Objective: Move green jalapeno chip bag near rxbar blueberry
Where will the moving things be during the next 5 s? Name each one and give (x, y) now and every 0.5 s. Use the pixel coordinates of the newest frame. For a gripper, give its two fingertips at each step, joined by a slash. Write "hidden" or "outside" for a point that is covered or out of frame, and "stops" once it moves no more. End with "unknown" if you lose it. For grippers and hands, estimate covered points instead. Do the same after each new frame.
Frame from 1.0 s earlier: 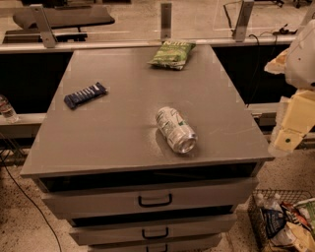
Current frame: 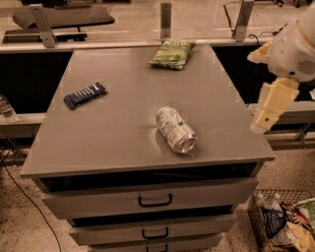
robot gripper: (256, 129)/(249, 58) (227, 102)/(234, 43) (203, 76)/(226, 27) (200, 75)/(226, 27) (193, 72)/(224, 27) (171, 63)/(204, 32) (158, 54)/(189, 32) (154, 49)/(182, 33) (155, 53)/(181, 37) (154, 58)/(176, 42) (153, 55)/(170, 41)

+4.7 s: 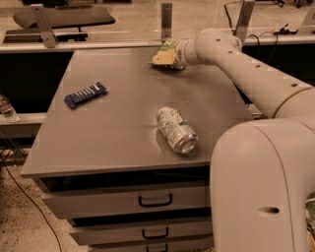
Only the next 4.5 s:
green jalapeno chip bag: (173, 55) (167, 49) (161, 44) (149, 40) (128, 48) (113, 60) (113, 68) (115, 71) (116, 72) (119, 74)
robot gripper: (153, 60)/(174, 43) (153, 52)/(168, 40) (153, 45)/(162, 37) (146, 39)/(151, 34) (128, 48)/(132, 42) (116, 62)/(120, 53) (117, 69)/(119, 60) (119, 74)/(120, 59) (120, 82)/(121, 52) (123, 86)/(127, 42)

